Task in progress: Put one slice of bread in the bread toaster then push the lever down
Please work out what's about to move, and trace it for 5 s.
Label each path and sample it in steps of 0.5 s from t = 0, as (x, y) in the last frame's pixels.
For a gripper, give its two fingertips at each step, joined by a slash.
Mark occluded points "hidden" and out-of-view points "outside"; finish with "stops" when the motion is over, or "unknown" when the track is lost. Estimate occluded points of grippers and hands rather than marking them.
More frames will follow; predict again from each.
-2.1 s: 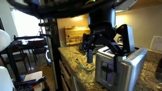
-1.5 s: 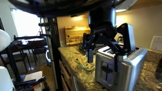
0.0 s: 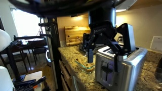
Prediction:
gripper: (117, 70)/(92, 63) (117, 70)/(92, 63) (117, 70)/(91, 63) (113, 70)/(90, 63) (98, 70)/(82, 64) (91, 65)/(78, 61) (90, 61)/(77, 58) (89, 58)/(76, 57) (87, 58)/(74, 57) (84, 58)/(72, 58) (80, 57)/(68, 57)

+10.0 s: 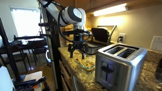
gripper: (83, 59)/(72, 58) (81, 59)/(70, 58) (79, 58)/(69, 57) (79, 58)/(68, 57) (79, 58)/(69, 57) (81, 58)/(71, 58) (82, 60)/(72, 59) (83, 61)/(72, 61) (83, 62)/(74, 61) (83, 62)/(74, 61) (85, 60)/(74, 59)

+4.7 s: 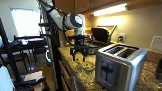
gripper: (84, 61)/(75, 61) (85, 59)/(75, 59) (85, 60)/(75, 60) (85, 60)/(75, 60) (86, 60)/(76, 60) (87, 59)/(77, 59) (88, 61)/(77, 61) (88, 62)/(78, 61) (87, 62)/(79, 62) (85, 63)/(83, 63) (85, 63)/(84, 63)

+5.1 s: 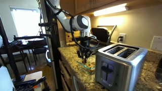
slice of bread: (85, 63) (87, 63) (88, 63) (88, 62) (89, 60) (89, 57) (90, 53) (92, 50) (93, 46) (95, 44) (99, 41)
gripper: (85, 63)/(84, 63) (87, 63)/(86, 62) (89, 62)/(88, 62) (90, 62)/(89, 61) (91, 58)/(90, 58) (91, 55)/(90, 55) (92, 52)/(91, 52) (93, 49)/(92, 49) (94, 45)/(93, 45) (95, 43)/(94, 43) (100, 39)/(99, 39)

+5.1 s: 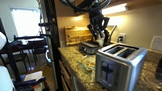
slice of bread: (100, 40) (104, 40) (108, 41) (110, 42) (113, 43) (115, 45) (117, 45) (117, 45) hidden hidden hidden
gripper: (102, 38)/(100, 38) (107, 36)/(105, 36) (110, 38)/(109, 39) (113, 40)/(112, 40) (115, 41)/(113, 41) (117, 42)/(115, 42) (119, 43)/(117, 43) (120, 43)/(117, 44) (126, 42)/(114, 44) (129, 41)/(113, 43) (129, 41)/(113, 43)

